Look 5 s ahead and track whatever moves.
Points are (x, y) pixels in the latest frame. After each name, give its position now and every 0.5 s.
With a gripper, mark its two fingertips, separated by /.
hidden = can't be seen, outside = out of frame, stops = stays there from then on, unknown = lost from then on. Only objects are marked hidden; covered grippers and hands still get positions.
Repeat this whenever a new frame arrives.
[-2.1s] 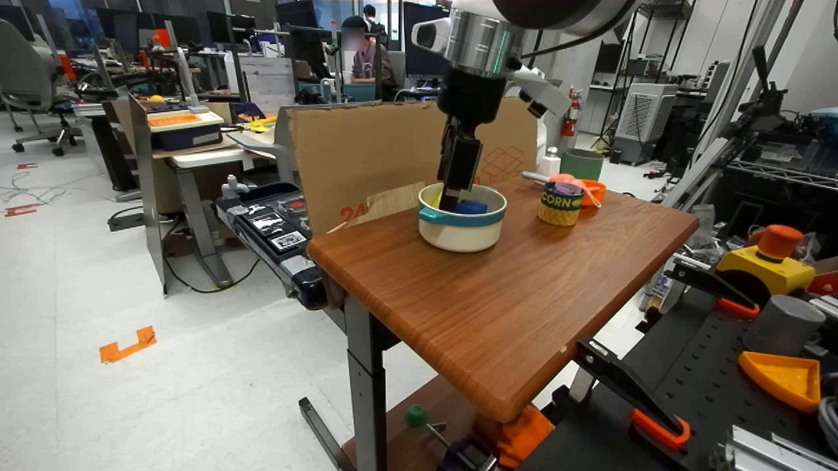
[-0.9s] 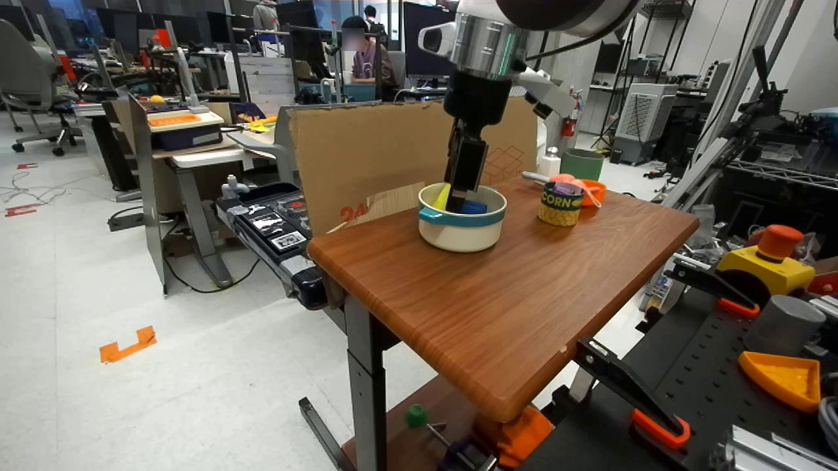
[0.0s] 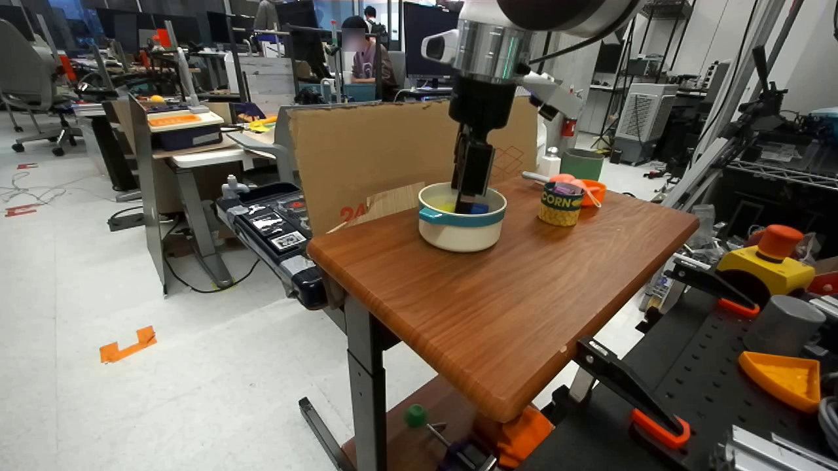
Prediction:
gripper: (457, 190)/(461, 216) (469, 200)/(476, 225) (471, 202)/(477, 225) (468, 206)/(471, 221) (465, 212)/(465, 213) (459, 211)/(459, 212) (448, 190)/(448, 191) (450, 184)/(453, 195) (453, 186)/(463, 210) (450, 188)/(466, 212) (445, 190)/(470, 214)

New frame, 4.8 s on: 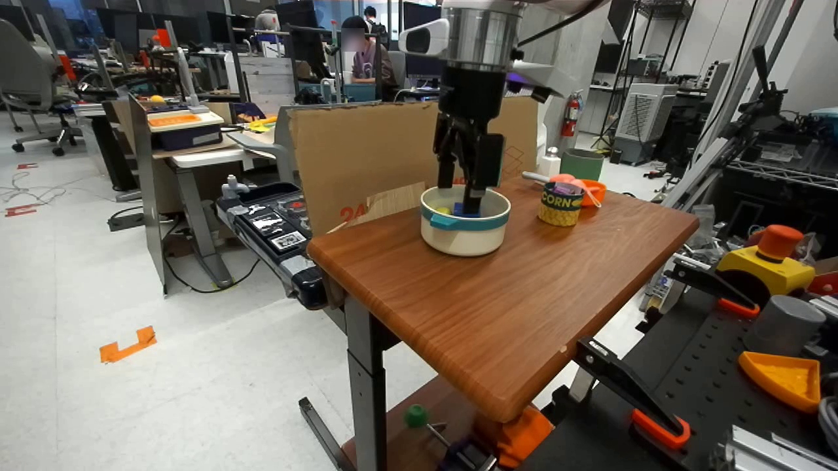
gripper: (445, 188)/(469, 213) (446, 192)/(472, 216) (452, 205)/(469, 222) (454, 210)/(457, 213) (453, 211)/(455, 213) (442, 200)/(444, 202) (442, 183)/(447, 188) (440, 165)/(458, 187) (450, 154)/(465, 184) (463, 159)/(471, 191) (467, 178)/(475, 209)

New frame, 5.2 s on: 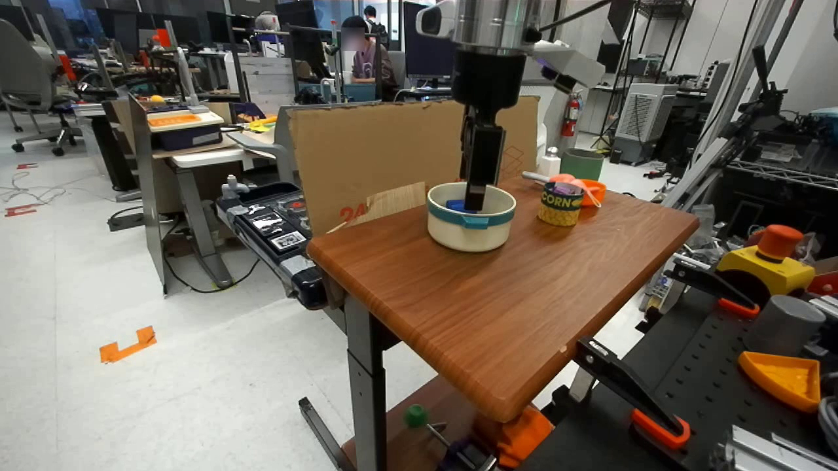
gripper: (466, 179)/(472, 208) (470, 169)/(472, 195) (478, 168)/(480, 192) (481, 175)/(483, 198) (473, 192)/(473, 214) (466, 198)/(464, 220) (461, 203)/(460, 215) (457, 207)/(457, 209) (449, 199)/(449, 201) (446, 179)/(447, 185) (447, 171)/(451, 188)

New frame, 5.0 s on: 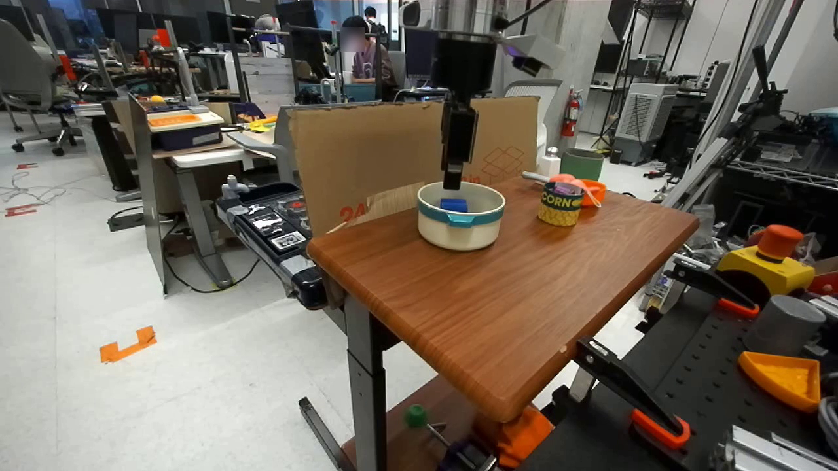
gripper: (447, 171)/(451, 188) (448, 168)/(454, 189) (442, 163)/(447, 182) (441, 165)/(444, 172) (444, 171)/(444, 171) (442, 165)/(447, 178) (443, 155)/(454, 179) (449, 151)/(462, 175) (473, 134)/(481, 156) (529, 125)/(530, 143) (542, 130)/(538, 147)

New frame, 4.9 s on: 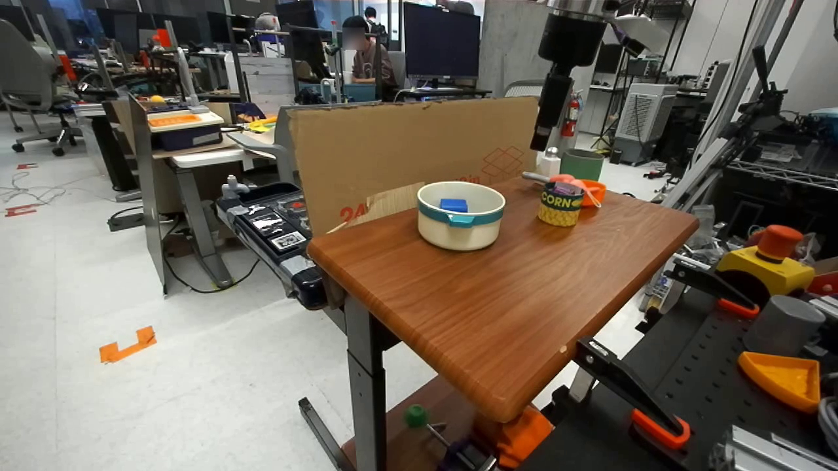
gripper: (540, 131)/(537, 149) (566, 103)/(552, 117) (585, 93)/(563, 103) (554, 112)/(529, 122) (547, 113)/(521, 121) (573, 105)/(547, 114) (577, 125)/(551, 134) (564, 141)/(539, 150) (586, 128)/(560, 136) (589, 133)/(563, 141) (593, 140)/(568, 148)

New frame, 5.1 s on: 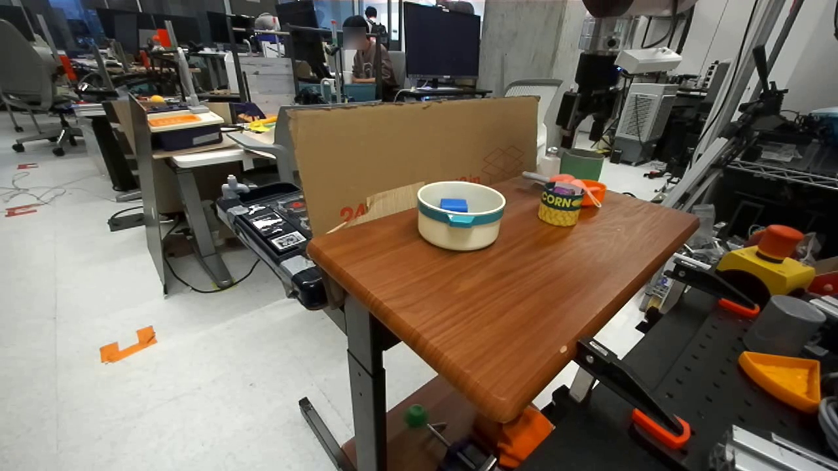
gripper: (593, 141)/(567, 148) (573, 147)/(550, 155) (563, 148)/(542, 156) (566, 148)/(546, 155) (577, 152)/(556, 160) (577, 158)/(556, 165) (572, 153)/(551, 160) (563, 152)/(542, 157) (562, 153)/(542, 158) (556, 161)/(547, 163) (554, 160)/(547, 162)

